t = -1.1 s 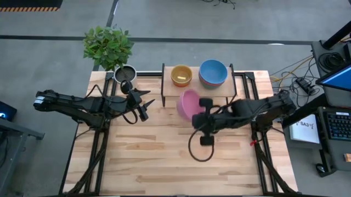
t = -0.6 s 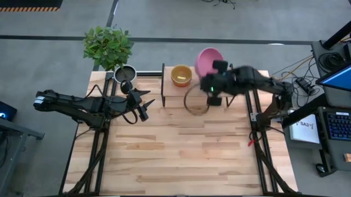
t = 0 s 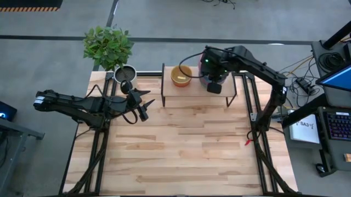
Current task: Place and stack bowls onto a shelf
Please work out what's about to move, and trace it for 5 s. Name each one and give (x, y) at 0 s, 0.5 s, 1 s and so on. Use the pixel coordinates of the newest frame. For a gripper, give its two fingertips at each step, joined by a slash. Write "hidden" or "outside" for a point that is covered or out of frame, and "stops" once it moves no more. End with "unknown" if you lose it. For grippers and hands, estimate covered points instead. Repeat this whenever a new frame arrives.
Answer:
pink bowl: (213, 65) (213, 69) stops
robot's right gripper: (210, 78)/(210, 78) (210, 78)/(210, 77) (204, 73)/(205, 71) (203, 78)/(203, 78) (209, 76)/(209, 76) (220, 73)/(220, 73) (220, 77)/(220, 77) (220, 66)/(220, 66) (204, 57)/(204, 57) stops

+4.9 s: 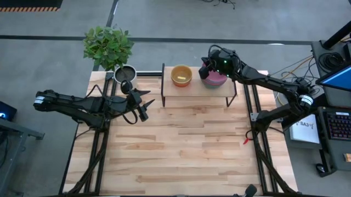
robot's left gripper: (151, 92)/(154, 99) (151, 94)/(154, 101) (147, 105)/(149, 112) (136, 104)/(137, 111) (135, 106)/(135, 114) (139, 120)/(138, 124) (140, 121)/(140, 124) stops
robot's right gripper: (202, 57)/(202, 57) (201, 66)/(201, 66) (210, 94)/(210, 94) (219, 102)/(219, 102) (226, 107)/(226, 107) (223, 116)/(223, 116) (223, 119)/(223, 119) stops

